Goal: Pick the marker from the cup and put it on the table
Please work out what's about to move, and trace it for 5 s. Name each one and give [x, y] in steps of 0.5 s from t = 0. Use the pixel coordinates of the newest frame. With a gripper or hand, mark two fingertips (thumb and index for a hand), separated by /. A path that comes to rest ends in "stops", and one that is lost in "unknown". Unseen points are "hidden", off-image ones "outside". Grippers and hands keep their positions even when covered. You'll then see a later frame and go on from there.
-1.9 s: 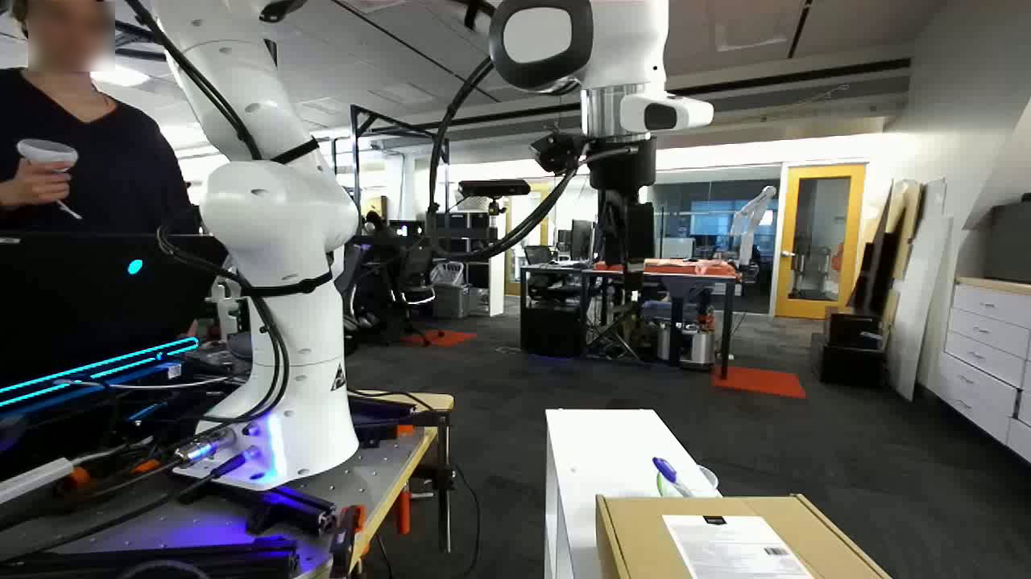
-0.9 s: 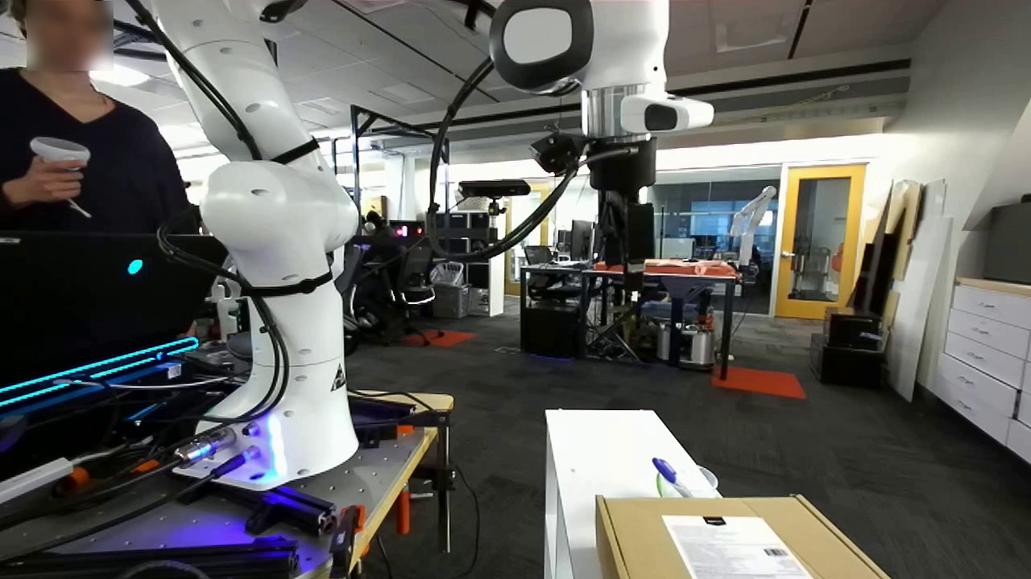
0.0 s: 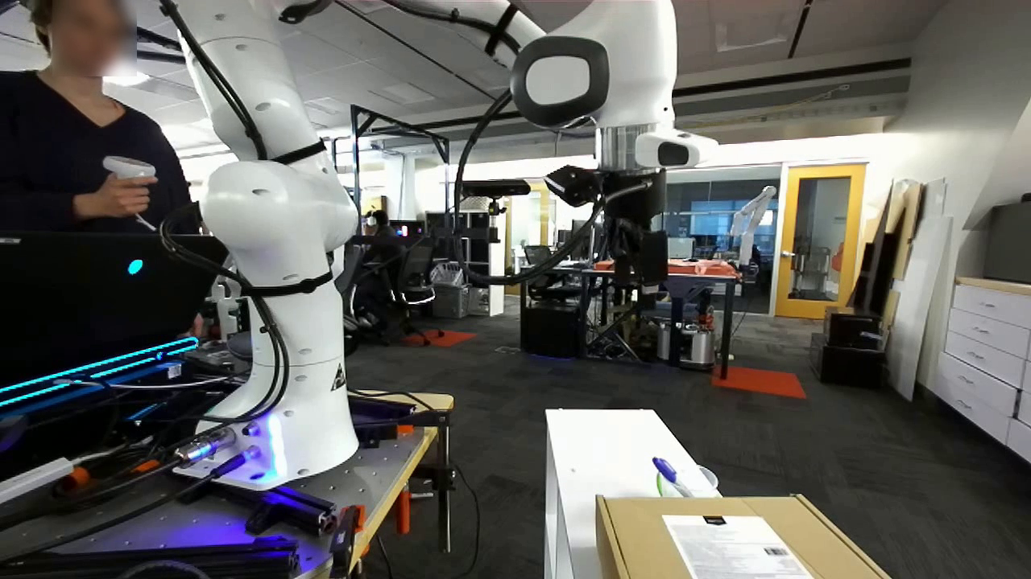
hand (holding controller) on the left: [132, 179]/[153, 183] [159, 182]/[180, 187] [162, 177]/[184, 181] [154, 167]/[177, 169] [146, 157]/[170, 158] [157, 163]/[179, 165] [171, 172]/[191, 176] [182, 179]/[199, 185] [161, 163]/[181, 167] [116, 124]/[142, 124] [128, 137]/[155, 137]
gripper: [648, 310]/[625, 287] [648, 336]/[622, 311] [647, 347]/[621, 323] [645, 350]/[619, 326] [655, 377]/[626, 351] [661, 398]/[630, 371] [657, 418]/[627, 388] [666, 438]/[629, 409] [679, 440]/[636, 415] [677, 440]/[635, 415] [673, 454]/[627, 430]

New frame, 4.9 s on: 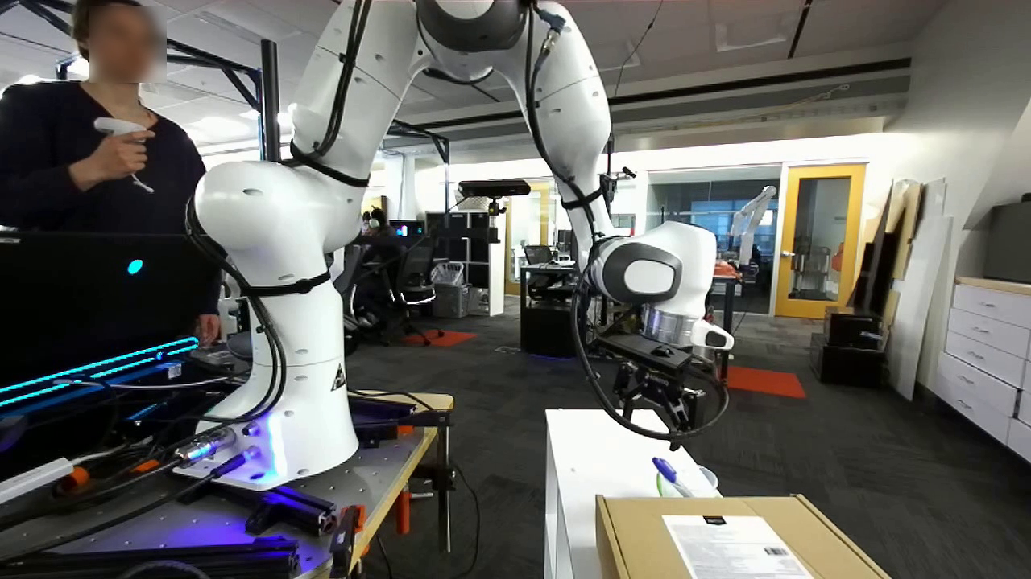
hand (holding controller) on the left: [127, 135]/[155, 135] [131, 142]/[156, 142] [134, 148]/[158, 149] [137, 151]/[159, 153] [140, 153]/[163, 154] [137, 151]/[160, 152] [135, 143]/[166, 142] [146, 141]/[177, 141] stops
gripper: [674, 449]/[629, 425] [671, 464]/[625, 441] [671, 471]/[624, 448] [674, 477]/[626, 455] [670, 483]/[642, 471] [663, 481]/[659, 479] [671, 485]/[654, 478] [691, 480]/[649, 464] [699, 469]/[648, 452] [683, 472]/[634, 452] [679, 464]/[632, 444]

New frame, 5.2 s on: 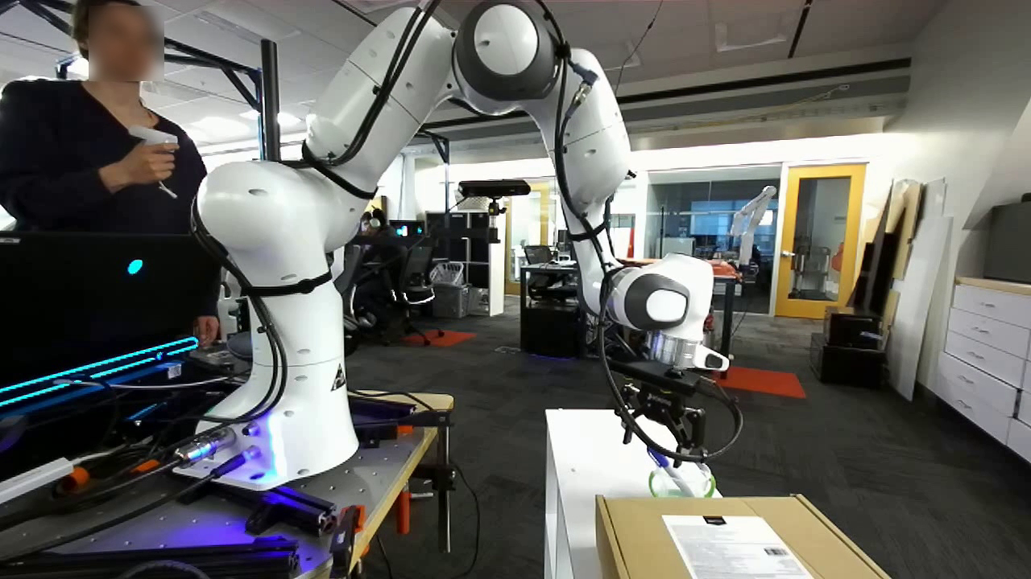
clear cup with green markings: [681, 491] [681, 489] [681, 489] [680, 489] [680, 489] [678, 489] [669, 487] [660, 485] [651, 482] stops
hand (holding controller) on the left: [155, 143]/[177, 146] [167, 148]/[188, 149] [164, 144]/[183, 148] [161, 139]/[188, 141] [161, 135]/[188, 135] [169, 141]/[195, 143] [168, 140]/[192, 143] [166, 139]/[190, 142] [164, 138]/[187, 142] [151, 120]/[173, 123] [137, 101]/[159, 105]
gripper: [677, 465]/[630, 445] [667, 470]/[623, 448] [666, 472]/[630, 453] [662, 470]/[645, 461] [677, 469]/[644, 453] [688, 465]/[642, 443] [680, 463]/[636, 442] [671, 461]/[645, 449] [668, 458]/[657, 453] [669, 459]/[658, 454] [680, 453]/[668, 448]

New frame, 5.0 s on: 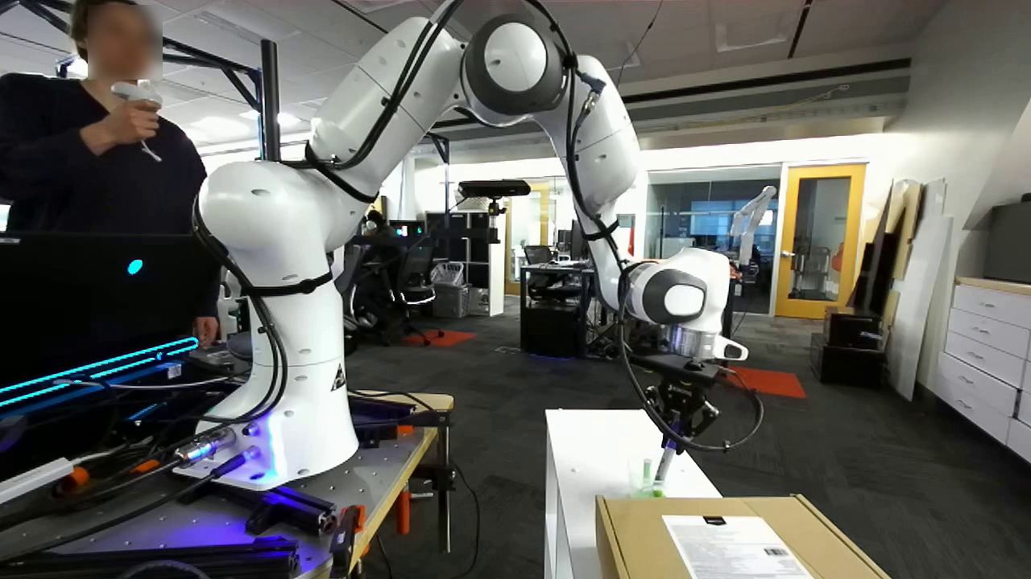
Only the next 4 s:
marker with blue cap: [667, 457] [675, 440] [667, 410] [635, 410] [615, 428] [607, 445] [600, 453] [592, 452] [585, 451]
hand (holding controller) on the left: [137, 101]/[159, 105] [152, 86]/[176, 89] [187, 92]/[211, 97] [218, 125]/[238, 133] [235, 144]/[255, 151] [237, 154]/[257, 162] [224, 150]/[246, 157] [196, 140]/[221, 142] [168, 130]/[197, 128]
hand (lowered) on the right: [198, 338]/[203, 347] [198, 338]/[203, 347] [201, 339]/[206, 349] [212, 338]/[218, 346] [218, 338]/[225, 346] [218, 338]/[225, 346] [215, 337]/[222, 346] [210, 337]/[216, 345] [204, 336]/[211, 344]
gripper: [680, 453]/[668, 448] [691, 430]/[680, 426] [684, 402]/[673, 398] [652, 401]/[643, 396] [630, 422]/[622, 417] [623, 444]/[616, 438] [629, 453]/[610, 438] [661, 441]/[626, 423] [668, 438]/[631, 422]

